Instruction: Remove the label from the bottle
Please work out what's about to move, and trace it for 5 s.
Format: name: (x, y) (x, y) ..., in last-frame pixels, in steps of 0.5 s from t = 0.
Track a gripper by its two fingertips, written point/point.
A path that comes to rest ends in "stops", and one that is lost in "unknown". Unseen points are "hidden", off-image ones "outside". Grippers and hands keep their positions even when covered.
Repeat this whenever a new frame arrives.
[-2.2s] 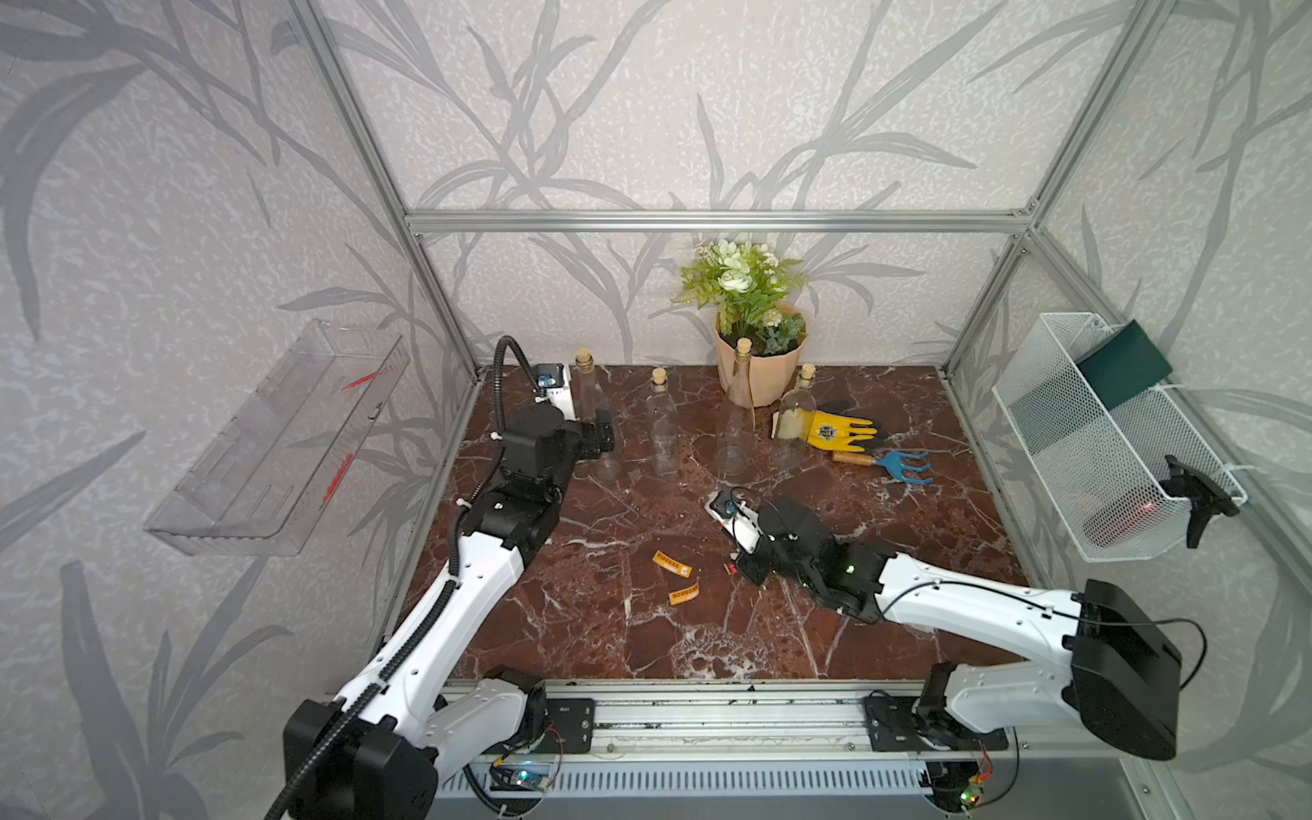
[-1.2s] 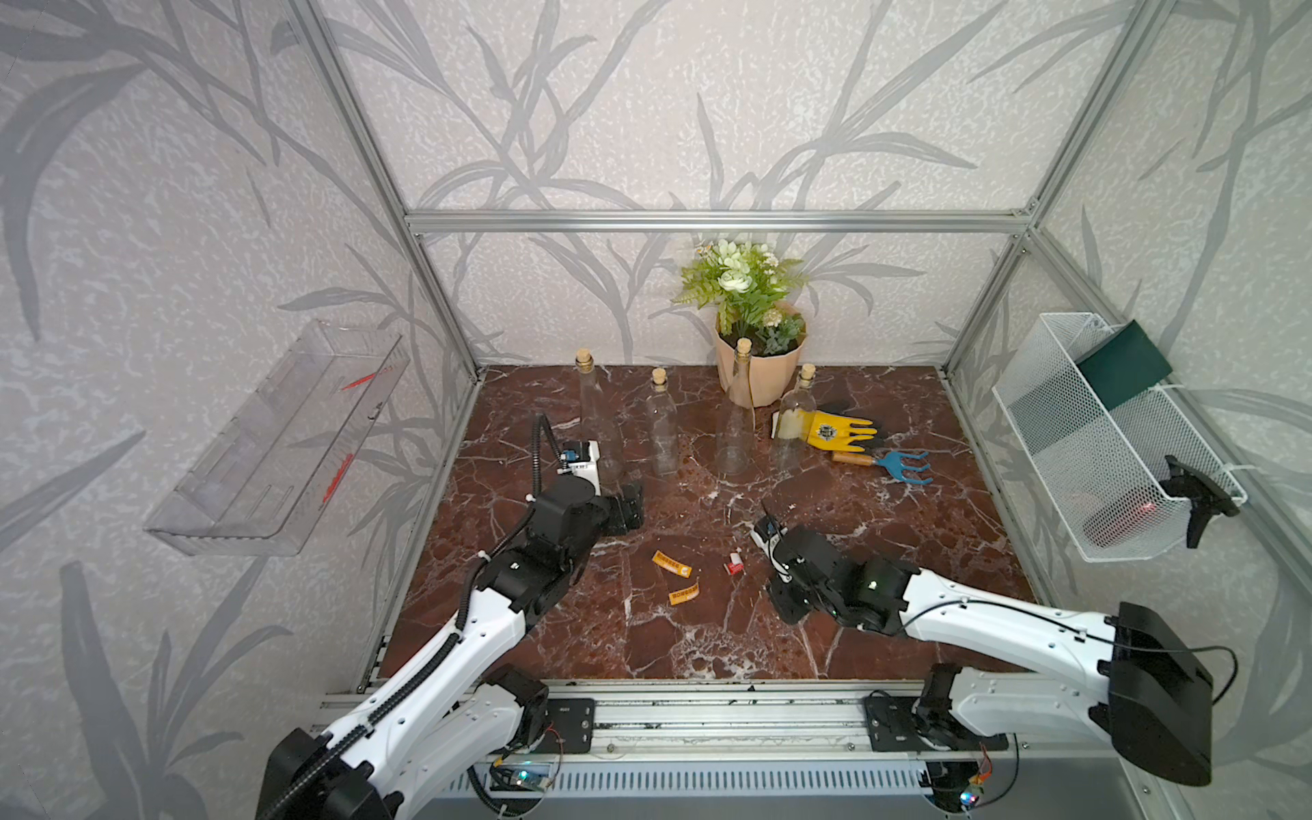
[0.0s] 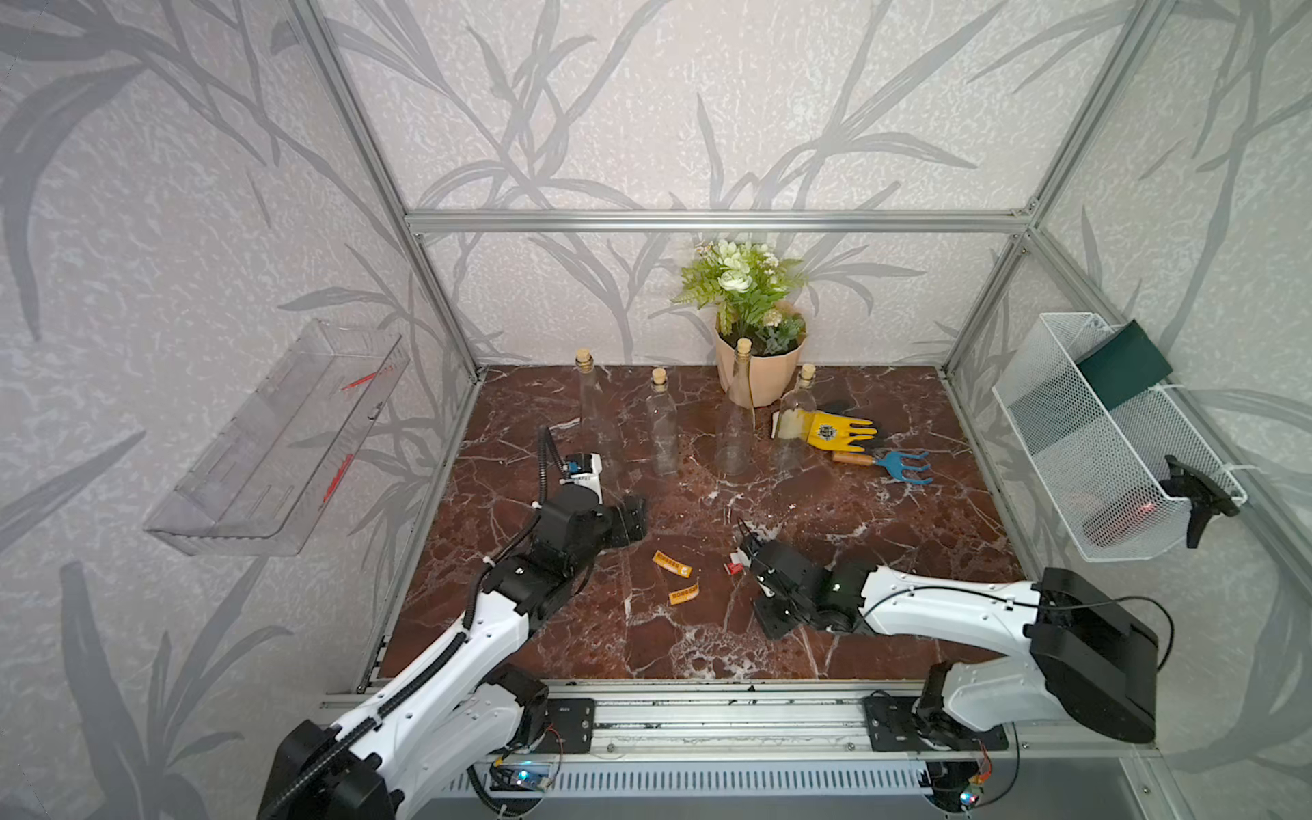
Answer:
robot's right gripper: (760, 607)/(761, 606) (757, 610)/(758, 609) (753, 612)/(758, 609) (749, 614)/(759, 607) (743, 619)/(755, 611) (742, 619)/(754, 610) (745, 618)/(757, 610) (745, 610)/(756, 601) (746, 597)/(758, 587) (747, 570)/(761, 558) (759, 565)/(779, 546)

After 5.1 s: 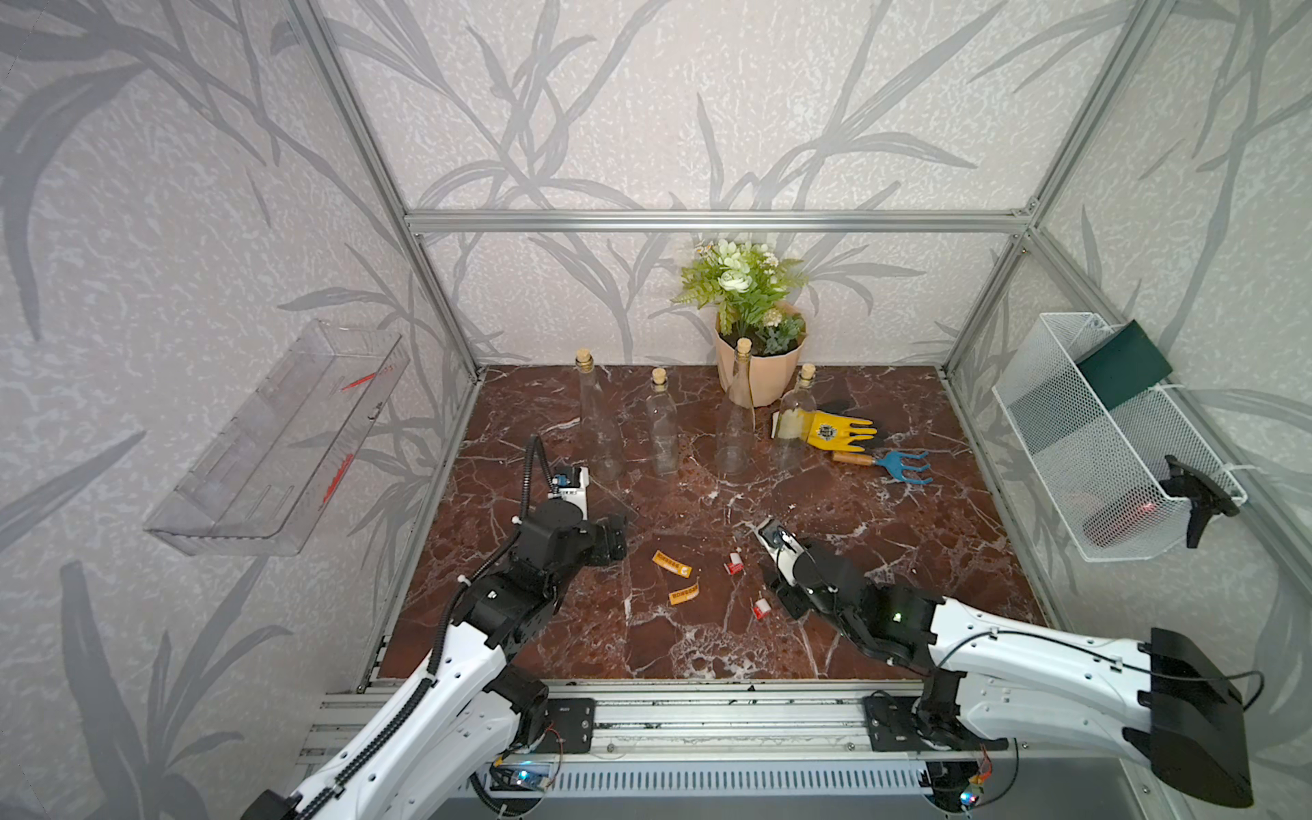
robot's left gripper: (578, 513)/(626, 514) (568, 507)/(614, 511) (555, 519)/(590, 522) (526, 502)/(560, 500) (522, 473)/(550, 469) (518, 475)/(552, 469) (516, 482)/(560, 474) stops
robot's right gripper: (761, 565)/(784, 544) (777, 568)/(800, 546) (816, 527)/(838, 519) (851, 498)/(881, 493) (842, 492)/(870, 485) (852, 473)/(886, 471) (845, 474)/(893, 470) stops

